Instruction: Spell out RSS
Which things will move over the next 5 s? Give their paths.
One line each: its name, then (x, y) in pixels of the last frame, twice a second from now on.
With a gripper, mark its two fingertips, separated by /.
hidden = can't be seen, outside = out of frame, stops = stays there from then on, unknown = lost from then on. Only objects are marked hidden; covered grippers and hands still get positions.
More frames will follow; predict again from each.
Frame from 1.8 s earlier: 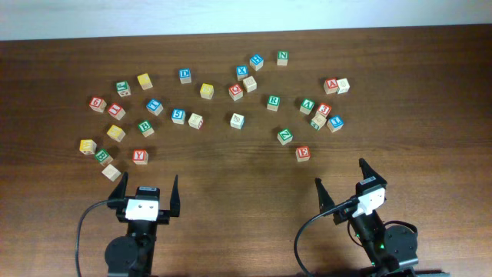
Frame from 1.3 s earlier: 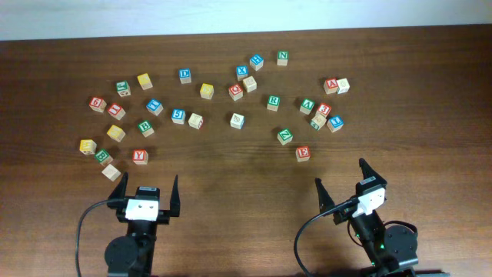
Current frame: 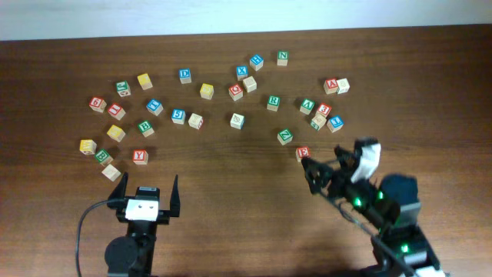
robot's right gripper: (305, 163)/(333, 156) (244, 109)/(277, 99) (257, 97)/(285, 99) (263, 99)/(283, 101) (268, 101)/(278, 102) (268, 102)/(273, 103) (253, 104)/(255, 104) (219, 136)/(221, 136) (229, 158)/(231, 158) (237, 139)/(239, 139) (224, 149)/(226, 148)

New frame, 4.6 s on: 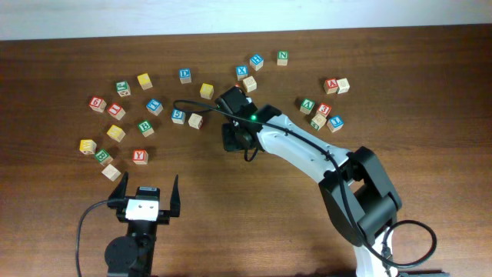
robot's left gripper: (128, 174)/(171, 176) (128, 174)/(171, 176) (128, 174)/(171, 176) (128, 174)/(171, 176) (128, 174)/(171, 176) (128, 174)/(171, 176) (154, 186)/(191, 190) (148, 150)/(185, 145) (176, 104)/(212, 112) (194, 76)/(223, 85) (199, 87)/(217, 93)
robot's right gripper: (236, 140)/(238, 140) (224, 148)/(225, 148) (221, 147)/(228, 146) (204, 135)/(239, 128) (238, 76)/(282, 66) (270, 138)/(312, 121) (309, 184)/(354, 169) (337, 208)/(384, 191) (341, 211)/(388, 194) stops

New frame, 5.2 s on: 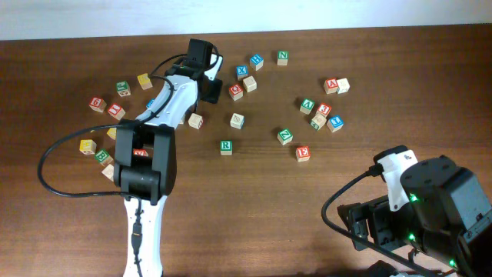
robot's left gripper: (202, 88)/(215, 92) (205, 88)/(210, 90) (196, 68)/(203, 69) (232, 142)/(238, 143) (242, 146)/(248, 147) (240, 145)/(246, 145) (238, 143)/(244, 143) (238, 146)/(244, 146) (236, 147)/(245, 147) (235, 149)/(244, 149) (235, 151)/(243, 151)

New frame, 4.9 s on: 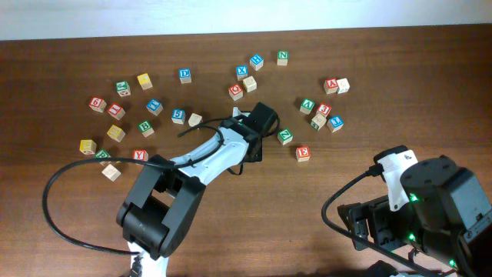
robot's left gripper: (234, 151)/(244, 151) (231, 154)/(247, 154) (240, 172)/(245, 172) (252, 147)/(252, 147) (258, 150)/(258, 150) (250, 149)/(250, 149) (259, 151)/(259, 151) (252, 144)/(252, 144) (249, 146)/(249, 146) (247, 148)/(247, 148) (246, 148)/(246, 148)

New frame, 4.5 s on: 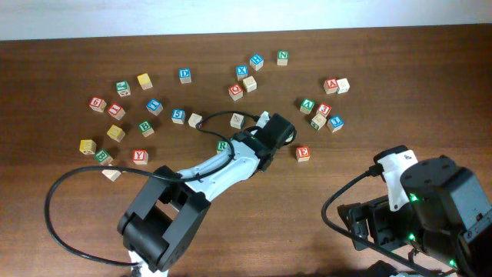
robot's left gripper: (247, 148)/(247, 148) (246, 148)/(246, 148) (212, 114)/(212, 114) (219, 128)/(219, 128) (223, 140)/(223, 140) (184, 98)/(184, 98) (94, 136)/(126, 113) (107, 140)/(132, 115) (111, 143)/(131, 123) (117, 137)/(125, 129) (119, 137)/(124, 132)

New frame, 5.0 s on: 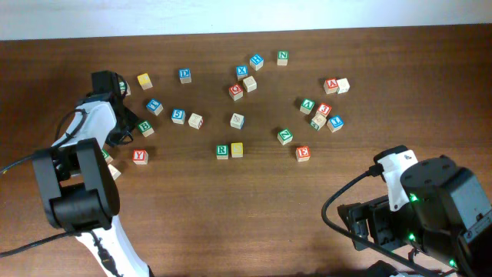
robot's left gripper: (119, 137)/(124, 132) (116, 127)/(121, 123) (229, 109)/(236, 108) (255, 138)/(261, 139) (251, 149)/(257, 149) (249, 150)/(255, 150) (247, 150)/(257, 150) (246, 152)/(256, 152) (245, 154)/(255, 154) (244, 163)/(254, 163) (258, 175)/(258, 175)

